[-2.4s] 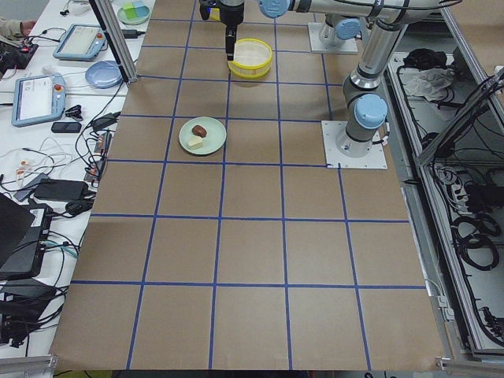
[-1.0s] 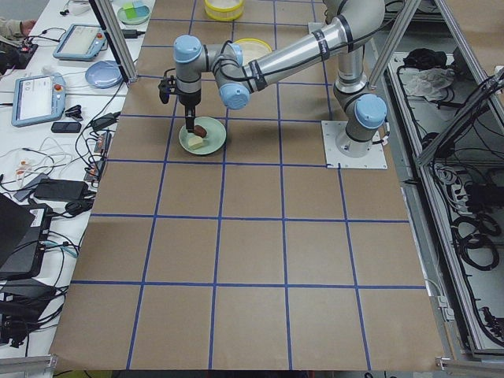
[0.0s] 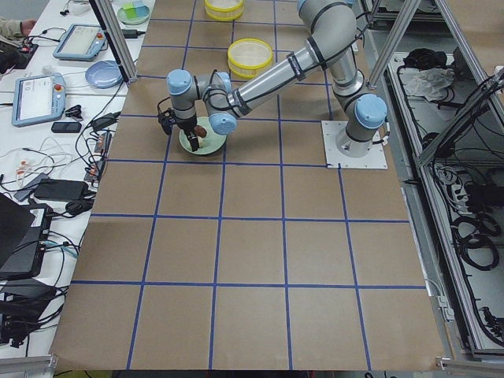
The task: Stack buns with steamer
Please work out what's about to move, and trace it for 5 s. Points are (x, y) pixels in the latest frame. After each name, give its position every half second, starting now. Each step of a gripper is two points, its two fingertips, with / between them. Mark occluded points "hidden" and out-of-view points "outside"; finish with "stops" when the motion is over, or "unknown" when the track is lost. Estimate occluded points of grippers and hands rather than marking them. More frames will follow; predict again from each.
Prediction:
white bun: (194, 143) (194, 143) (194, 143) (194, 143) (193, 138) (195, 125) (206, 84) (225, 61) (244, 45) (249, 50) (250, 55)
yellow steamer tier: (224, 6) (228, 6) (232, 6) (236, 6) (240, 3) (243, 0) (246, 0) hidden hidden hidden (246, 5)
robot's left gripper: (195, 150)/(188, 135) (192, 149)/(185, 133) (194, 150)/(187, 134) (197, 150)/(191, 137) (194, 145)/(192, 140) (192, 130)/(191, 128) (203, 87)/(203, 86) (226, 56)/(226, 55) (242, 46)/(242, 45) (250, 51)/(247, 46) (252, 54)/(246, 41)

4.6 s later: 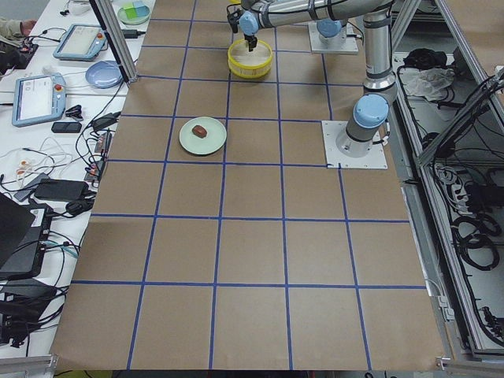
brown bun: (199, 131) (199, 131) (199, 131) (199, 131) (199, 131) (199, 131) (199, 131) (199, 130) (200, 128) (202, 110) (208, 94)
yellow steamer tier: hidden (246, 5) (248, 8) (250, 12) (250, 22) (249, 31) (248, 40) (249, 43) (250, 44) stops
robot's left gripper: (251, 52)/(247, 44) (251, 54)/(246, 41) (242, 55)/(238, 41) (220, 73)/(217, 58) (206, 104)/(207, 89) (196, 123)/(200, 109) (195, 134)/(200, 120) (198, 134)/(202, 122) (200, 131)/(201, 128) (199, 117)/(199, 116) (209, 92)/(209, 91)
robot's right gripper: outside outside outside outside (248, 7)/(248, 7) (252, 18)/(252, 17) (250, 26)/(251, 25) (251, 28)/(251, 27) stops

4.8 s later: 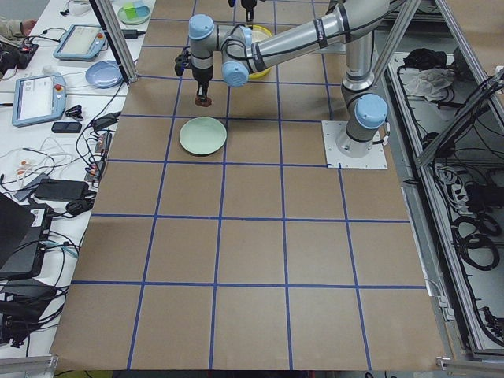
brown bun: (203, 101) (214, 86) (223, 72) (232, 59) (240, 45) (244, 47) (248, 51) (254, 45) stops
robot's left gripper: (204, 101)/(204, 100) (215, 84)/(216, 83) (225, 75)/(225, 73) (233, 65)/(233, 64) (241, 47)/(241, 46) (246, 41)/(245, 40) (246, 49)/(245, 42) (245, 47)/(244, 34) (232, 51)/(233, 37) (227, 54)/(228, 39) (235, 54)/(236, 38)
robot's right gripper: (252, 31)/(252, 30) (253, 31)/(253, 30) (254, 32)/(254, 30) (252, 32)/(252, 25) (240, 6)/outside outside outside outside stops

